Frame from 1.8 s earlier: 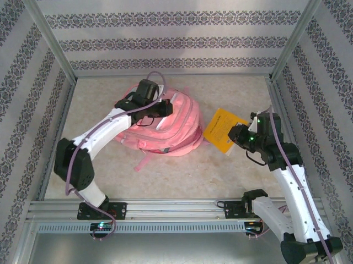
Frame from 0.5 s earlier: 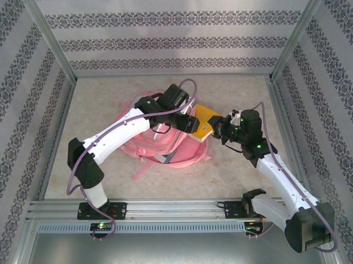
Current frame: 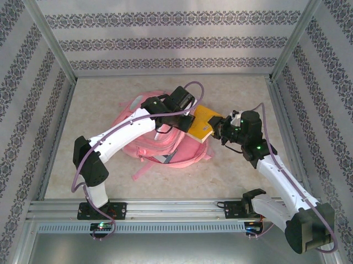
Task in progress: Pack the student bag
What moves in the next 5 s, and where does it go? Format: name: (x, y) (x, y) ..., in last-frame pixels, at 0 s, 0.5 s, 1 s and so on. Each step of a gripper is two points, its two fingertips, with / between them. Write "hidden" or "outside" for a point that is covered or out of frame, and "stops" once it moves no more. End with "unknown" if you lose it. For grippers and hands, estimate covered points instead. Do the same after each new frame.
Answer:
yellow book: (202, 123) (198, 133) (195, 131) (191, 130) (182, 132) hidden hidden hidden hidden hidden hidden
robot's left gripper: (188, 123)/(188, 124) (175, 105)/(176, 105) (169, 102)/(169, 102) (168, 101)/(168, 101) (170, 98)/(171, 98) (175, 100)/(176, 100) (179, 99)/(179, 99) (200, 106)/(203, 106) (180, 99)/(191, 98) (131, 126)/(141, 121) (119, 134)/(128, 128)
robot's right gripper: (205, 122)/(205, 124) (206, 133)/(207, 135) (203, 138)/(204, 140) (202, 131)/(202, 133) (187, 132)/(188, 133) (162, 120)/(164, 122) (170, 116)/(177, 122) (211, 131)/(216, 136) (188, 154)/(196, 154) (165, 172)/(171, 165) (160, 165)/(166, 158)

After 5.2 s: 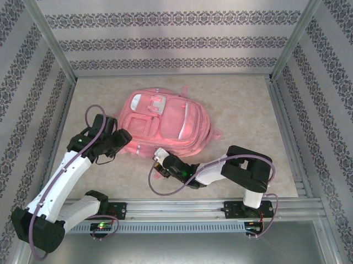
robot's left gripper: (119, 147)/(128, 139) (125, 159)/(133, 148) (129, 154)/(133, 148) (131, 149)/(131, 149) (131, 149)/(131, 148) (128, 146)/(128, 146) stops
robot's right gripper: (157, 163)/(163, 156) (158, 157)/(159, 156) (163, 159)/(163, 158) (165, 160)/(166, 160) (163, 159)/(164, 159) (174, 165)/(174, 164) (169, 168)/(172, 164) (163, 167)/(167, 161) (158, 162)/(161, 159) (160, 158)/(160, 157) (173, 159)/(173, 159)

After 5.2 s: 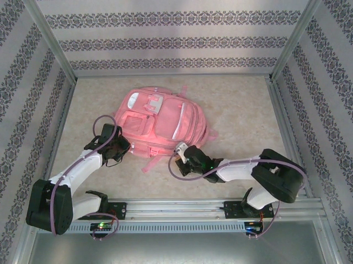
pink backpack: (161, 122) (165, 122) (169, 122) (169, 122) (169, 122) (169, 123) (167, 124) (164, 124) stops
robot's left gripper: (127, 147)/(127, 147) (126, 142)/(126, 141) (124, 136)/(132, 130) (139, 153)/(145, 147) (145, 154)/(149, 149) (150, 150)/(151, 149) (149, 150)/(149, 150) (133, 146)/(137, 142) (136, 163)/(141, 156) (143, 159)/(146, 155) (144, 155)/(145, 155)
robot's right gripper: (178, 160)/(178, 159) (189, 162)/(189, 162) (169, 166)/(169, 166) (166, 166)/(166, 166) (167, 166)/(167, 166) (169, 167)/(170, 167) (180, 170)/(181, 170) (163, 168)/(164, 168) (162, 167)/(163, 166) (162, 165)/(162, 165) (167, 167)/(167, 167)

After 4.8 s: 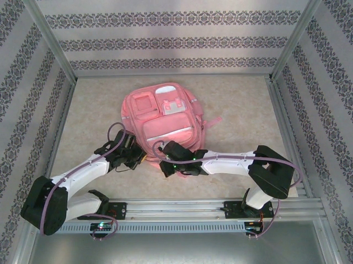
pink backpack: (164, 124) (160, 127) (156, 129) (154, 130) (154, 130) (154, 129) (155, 128) (156, 126) stops
robot's left gripper: (145, 156)/(145, 156) (142, 154)/(142, 153) (129, 156)/(130, 156) (120, 163)/(128, 156) (130, 168)/(138, 161) (136, 165)/(138, 163) (133, 158)/(133, 158) (131, 151)/(131, 151) (125, 148)/(132, 142) (136, 157)/(142, 150) (141, 154)/(141, 154)
robot's right gripper: (163, 166)/(163, 165) (173, 169)/(173, 169) (168, 170)/(169, 170) (160, 172)/(160, 172) (160, 170)/(161, 170) (160, 169)/(161, 169) (165, 170)/(166, 169) (166, 167)/(167, 166) (161, 163)/(161, 163) (161, 164)/(161, 163) (164, 165)/(164, 165)

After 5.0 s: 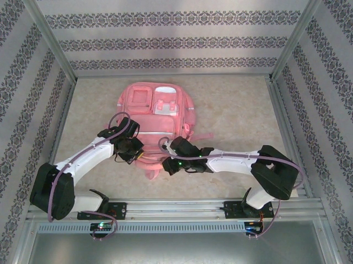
robot's left gripper: (141, 154)/(141, 154) (140, 153)/(140, 153) (132, 152)/(132, 151) (131, 156)/(137, 150) (137, 158)/(142, 152) (136, 154)/(137, 153) (128, 153)/(129, 153) (133, 161)/(140, 153) (136, 159)/(140, 153) (131, 155)/(131, 155) (123, 153)/(125, 151)
robot's right gripper: (164, 165)/(164, 165) (169, 161)/(169, 161) (162, 162)/(163, 162) (156, 161)/(156, 160) (156, 161)/(157, 161) (161, 162)/(161, 162) stops

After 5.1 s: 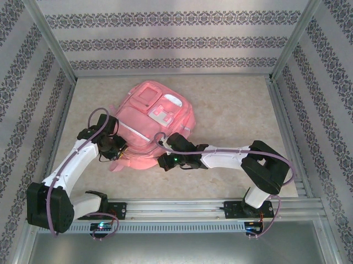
pink backpack: (152, 124) (152, 124) (152, 124) (152, 124) (153, 123) (155, 122) (159, 122) (162, 122) (162, 122) (162, 122) (165, 125)
robot's left gripper: (123, 153)/(126, 150) (132, 158)/(138, 152) (134, 156)/(135, 155) (134, 156)/(134, 155) (135, 155)/(136, 154) (146, 155)/(147, 155) (160, 156)/(165, 154) (170, 153)/(179, 148) (151, 137)/(158, 131) (137, 141)/(144, 135) (129, 138)/(140, 133)
robot's right gripper: (159, 162)/(160, 162) (159, 162)/(160, 162) (161, 162)/(162, 162) (168, 162)/(169, 162) (177, 153)/(177, 153) (185, 146)/(186, 146) (195, 143)/(199, 145) (199, 137)/(205, 139) (185, 136)/(191, 139) (184, 137)/(184, 137) (193, 137)/(193, 137)

